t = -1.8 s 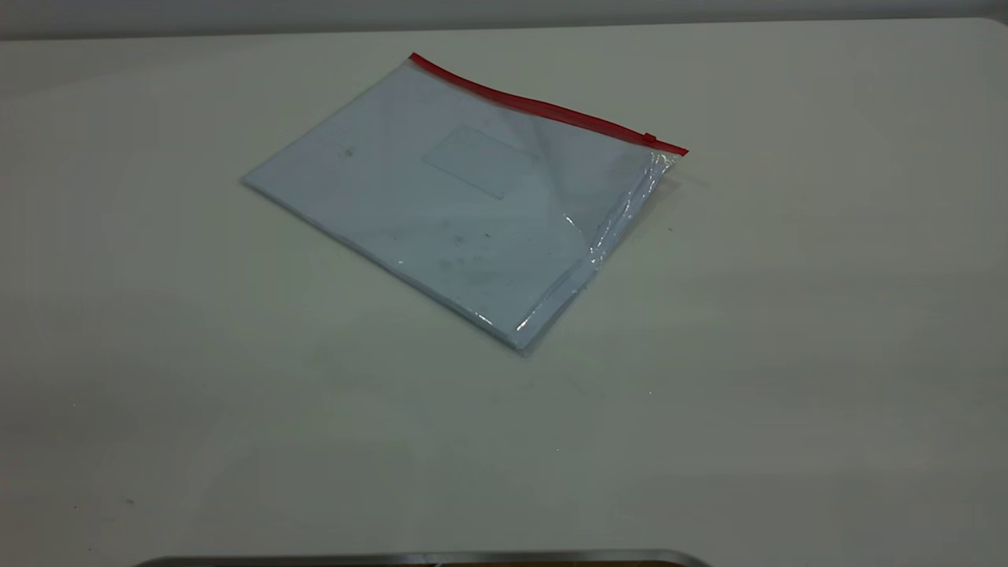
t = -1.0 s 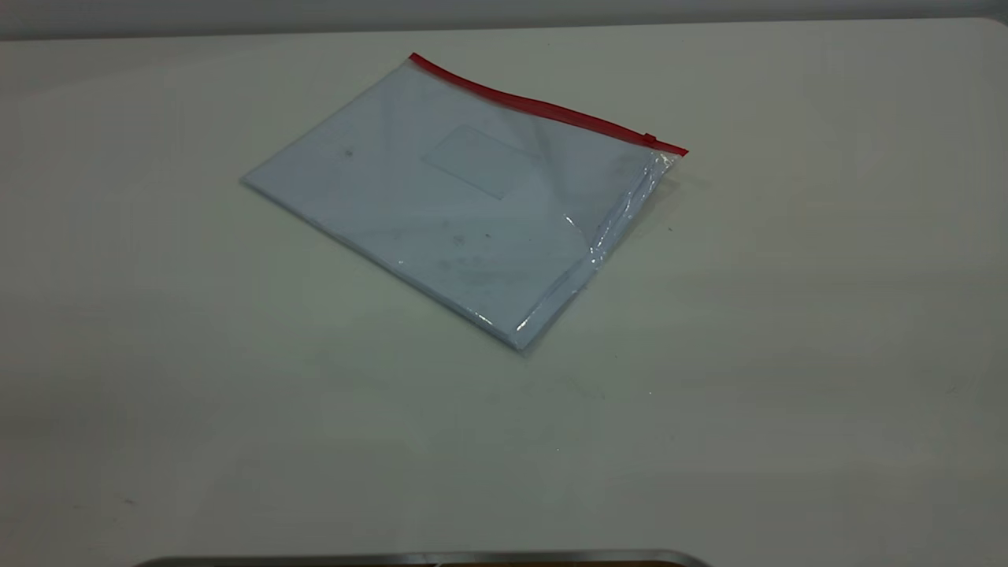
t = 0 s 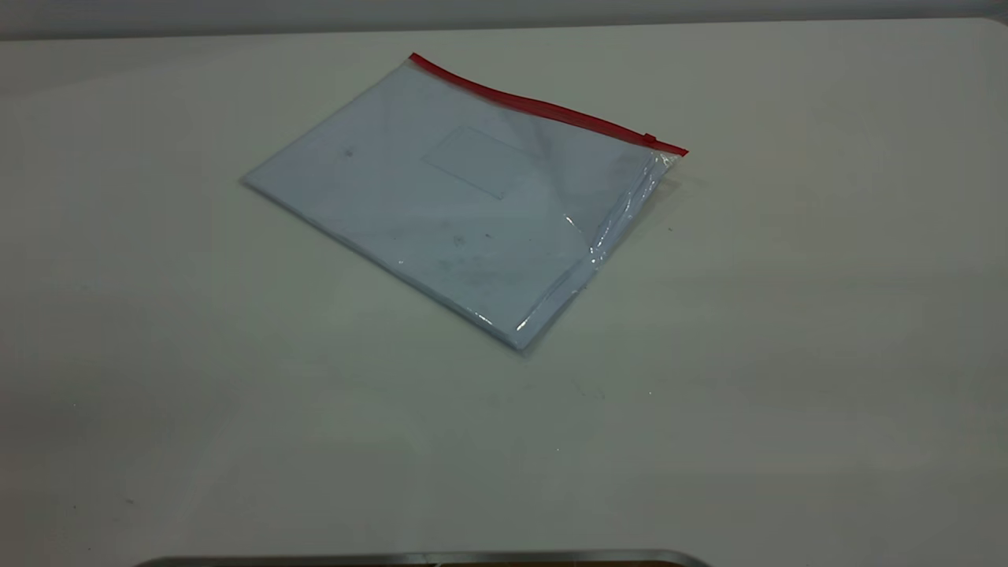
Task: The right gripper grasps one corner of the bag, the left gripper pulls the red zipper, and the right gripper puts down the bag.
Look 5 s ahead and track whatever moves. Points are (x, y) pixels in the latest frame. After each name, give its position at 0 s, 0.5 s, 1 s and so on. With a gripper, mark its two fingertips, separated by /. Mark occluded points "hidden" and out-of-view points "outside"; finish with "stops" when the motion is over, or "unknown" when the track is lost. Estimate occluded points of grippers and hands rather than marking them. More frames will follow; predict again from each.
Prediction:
clear plastic bag with red zipper: (466, 194) (466, 194) (466, 194) (466, 194) (466, 196) (466, 196) (466, 194) (465, 193) (439, 187) (423, 337) (403, 351)
robot's left gripper: outside outside outside outside outside outside outside outside outside outside (224, 34)/(275, 55)
robot's right gripper: outside outside (978, 12)/outside (715, 125)/(750, 134) (646, 161)/(673, 171) (666, 162)/(689, 177) (667, 145)/(690, 160) (615, 147)/(638, 162) (606, 141)/(608, 142) (548, 263)/(549, 263) (499, 157)/(500, 157)

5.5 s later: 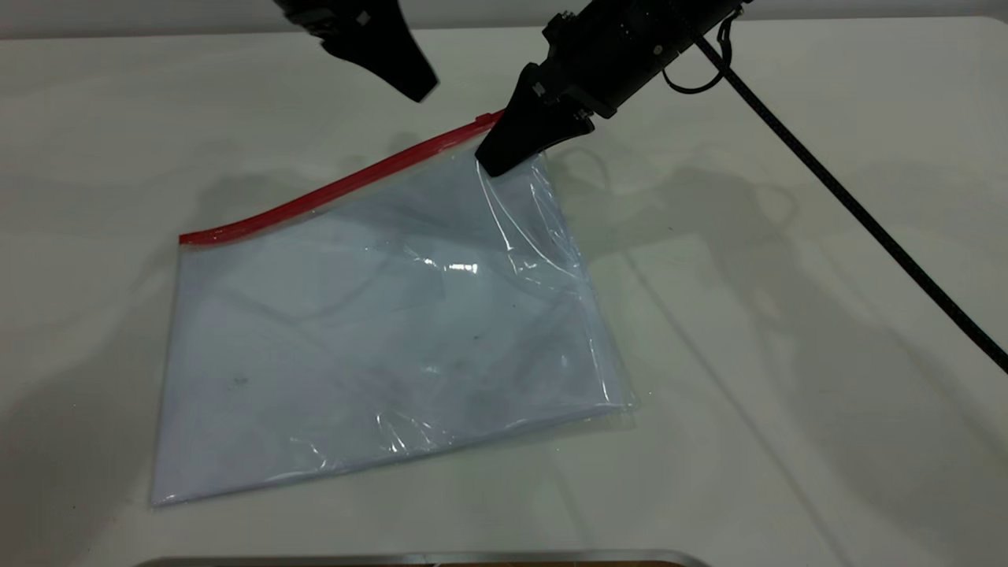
clear plastic bag with red zipper: (381, 320) (367, 311) (365, 305) (395, 276) (466, 210) (529, 166) (550, 184) (563, 216) (570, 235) stops
robot's left gripper: (433, 91)/(454, 108) (483, 105)/(499, 115) (497, 106)/(505, 111) (505, 101)/(507, 102) (467, 80)/(468, 81) (340, 117)/(342, 118) (306, 101)/(311, 103) outside outside outside outside
robot's right gripper: (491, 159)/(493, 159) (474, 140)/(475, 140) (474, 133)/(475, 133) (498, 114)/(499, 114) (562, 38)/(562, 38) outside outside (670, 93)/(686, 92) (807, 51)/(840, 57) outside outside

